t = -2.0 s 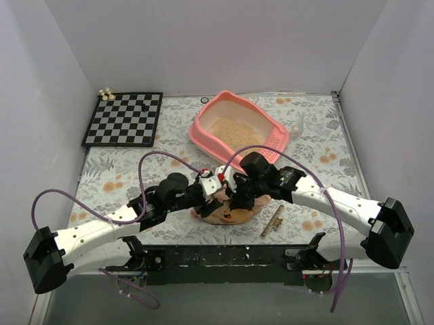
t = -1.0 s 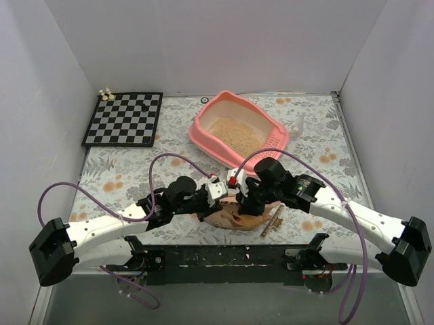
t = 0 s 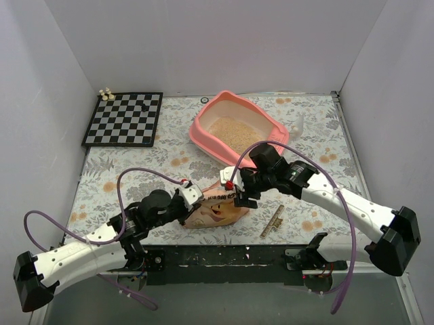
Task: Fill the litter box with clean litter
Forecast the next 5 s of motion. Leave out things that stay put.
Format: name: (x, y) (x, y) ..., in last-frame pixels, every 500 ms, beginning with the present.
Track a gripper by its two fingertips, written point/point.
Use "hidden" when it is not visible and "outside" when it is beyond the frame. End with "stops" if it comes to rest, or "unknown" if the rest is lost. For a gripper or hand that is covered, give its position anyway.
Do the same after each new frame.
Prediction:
orange printed litter bag: (216, 208) (214, 209) (217, 200) (216, 202) (211, 199) (209, 197) (209, 197) (207, 198) stops
long gold bag clip: (273, 221) (273, 221) (273, 221) (273, 221) (273, 221) (272, 221) (271, 220) (269, 207) (267, 185) (242, 168) (243, 159)
robot's left gripper: (199, 202)/(200, 204) (198, 201)/(200, 203) (202, 186)/(203, 188) (201, 194)/(202, 195) (189, 191)/(191, 192) (189, 192)/(191, 193) (190, 192)/(191, 193) (188, 187)/(194, 192) (192, 156)/(209, 167) (218, 145)/(232, 153) (230, 145)/(237, 152)
robot's right gripper: (234, 206)/(231, 186) (231, 204)/(231, 204) (236, 191)/(236, 191) (241, 199)/(249, 181) (260, 178)/(281, 175) (278, 217)/(291, 222) (275, 221)/(283, 225) (276, 216)/(276, 216) (272, 180)/(272, 180) (247, 164)/(247, 164) (251, 156)/(251, 156)

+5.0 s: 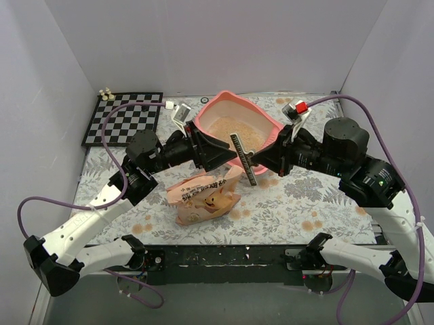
long gold bag clip: (244, 159) (236, 162) (231, 164) (226, 174) (222, 183) (223, 183) (227, 172) (233, 157) (235, 152) (235, 153) (241, 158)
robot's left gripper: (229, 145)/(236, 152) (229, 142)/(232, 147) (227, 147)/(228, 149) (223, 156)/(223, 158) (220, 168)/(220, 170) (223, 167)/(223, 169) (221, 159)/(223, 169) (197, 169)/(209, 178) (191, 185)/(203, 193) (196, 192)/(208, 202) (200, 196)/(201, 197)
robot's right gripper: (252, 156)/(252, 156) (242, 160)/(242, 160) (239, 162)/(239, 162) (246, 175)/(253, 164) (235, 183)/(240, 167) (229, 186)/(232, 173) (232, 176)/(232, 176) (242, 153)/(242, 153) (241, 152)/(241, 152) (242, 152)/(242, 152) (249, 156)/(249, 156)

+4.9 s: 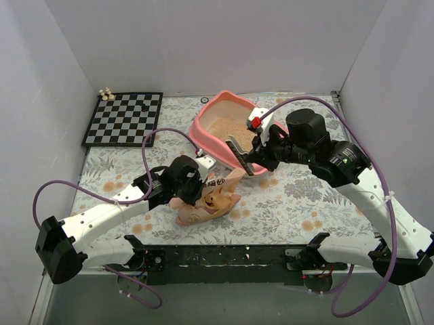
orange printed litter bag: (207, 199) (213, 201) (219, 202) stops
long gold bag clip: (240, 156) (246, 163) (251, 170) (241, 178) (233, 184) (235, 188) (236, 191) stops
robot's left gripper: (199, 195)/(200, 196) (209, 201)/(210, 203) (216, 201)/(216, 203) (214, 201)/(215, 204) (214, 197)/(215, 202) (213, 197)/(215, 201) (213, 195)/(215, 200) (212, 193)/(214, 199) (212, 192)/(214, 198) (212, 192)/(214, 197) (208, 187)/(214, 200)
robot's right gripper: (247, 156)/(247, 156) (262, 155)/(262, 155) (265, 169)/(265, 169) (240, 179)/(240, 179) (236, 181)/(236, 181) (238, 184)/(238, 184) (239, 187)/(239, 187) (238, 192)/(238, 192) (238, 191)/(238, 191) (239, 199)/(237, 179) (241, 177)/(250, 152)

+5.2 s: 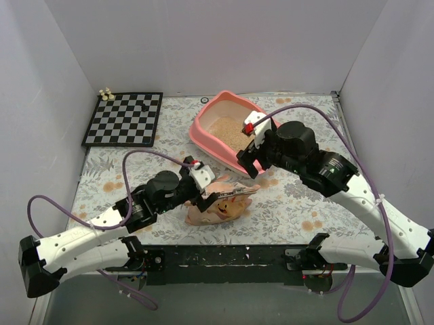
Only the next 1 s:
robot's left gripper: (204, 169)/(219, 192) (194, 139)/(220, 152) (177, 139)/(202, 142)
robot's right gripper: (238, 160)/(255, 139) (247, 142)/(272, 133) (255, 136)/(282, 129)

